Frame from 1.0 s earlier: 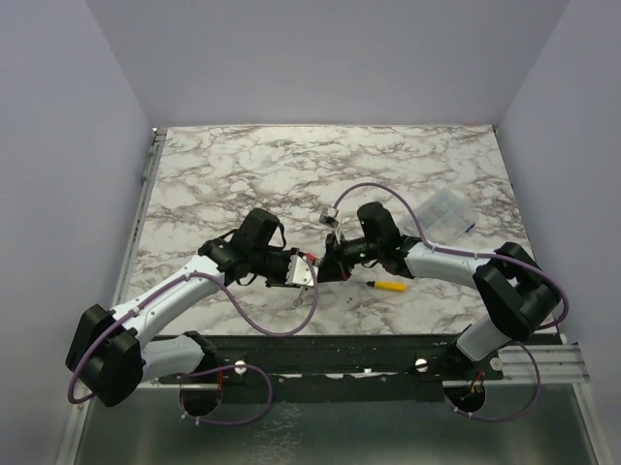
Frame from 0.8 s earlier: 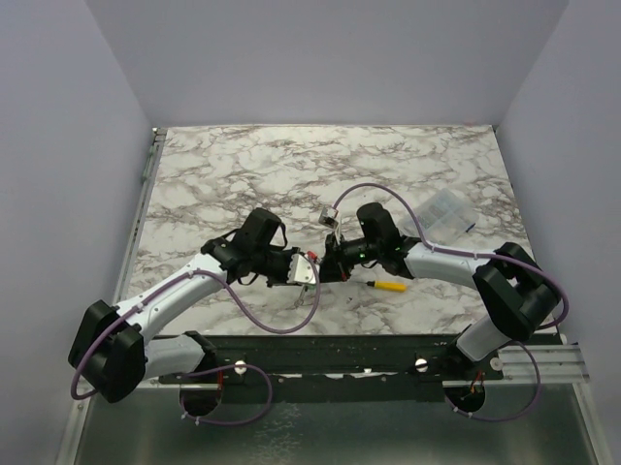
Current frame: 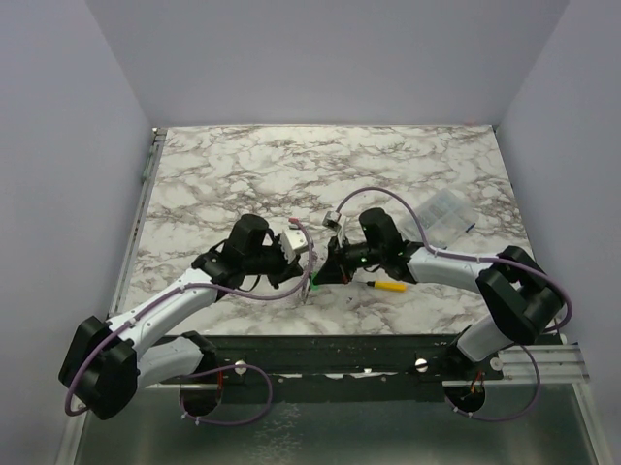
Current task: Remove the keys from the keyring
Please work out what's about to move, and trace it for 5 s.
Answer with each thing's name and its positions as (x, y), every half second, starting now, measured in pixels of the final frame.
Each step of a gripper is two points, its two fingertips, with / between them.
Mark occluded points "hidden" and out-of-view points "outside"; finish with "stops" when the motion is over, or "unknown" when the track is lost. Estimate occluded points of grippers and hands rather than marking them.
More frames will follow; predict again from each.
flat metal keyring plate: (307, 283) (306, 283) (309, 287) (306, 285) (310, 282) (311, 277) (309, 277) (308, 275) hidden hidden (285, 264)
green-tagged key: (313, 284) (313, 286) (319, 286) (317, 285) (319, 285) (319, 286) (319, 285) (330, 277) (354, 261) (358, 264) (361, 263)
robot's left gripper: (301, 270)/(301, 270) (294, 268)/(297, 274) (301, 262)/(301, 275) (312, 273)/(309, 286) (311, 274)/(309, 285) (306, 274)/(306, 274) (305, 271)/(305, 271) (302, 260)/(302, 260) (310, 227)/(310, 227) (294, 247)/(294, 247) (280, 261)/(283, 270)
robot's right gripper: (314, 280)/(314, 280) (313, 280)/(313, 280) (314, 282)/(314, 282) (314, 278)/(314, 278) (315, 279)/(315, 279) (319, 281)/(319, 281) (314, 284)/(314, 284) (330, 264)/(330, 264) (354, 255)/(354, 255) (356, 258)/(356, 258) (354, 264)/(366, 258)

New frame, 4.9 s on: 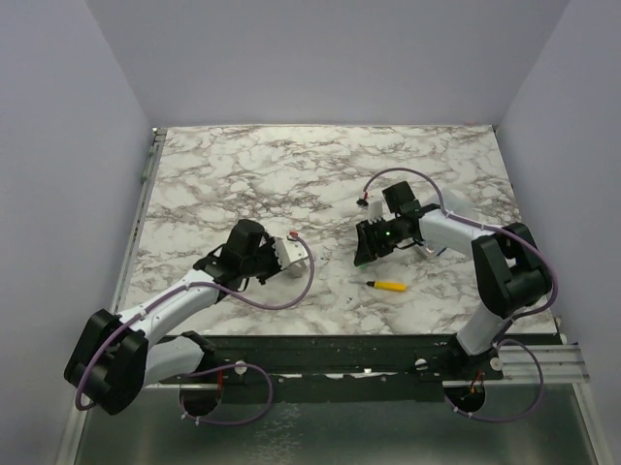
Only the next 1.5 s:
robot's left gripper: (283, 261)/(284, 265) (270, 242)/(284, 268) (241, 166)/(271, 178) (201, 198)/(233, 199)
robot's right gripper: (355, 262)/(363, 259) (352, 250)/(370, 237) (391, 190)/(415, 180) (451, 196)/(475, 201)

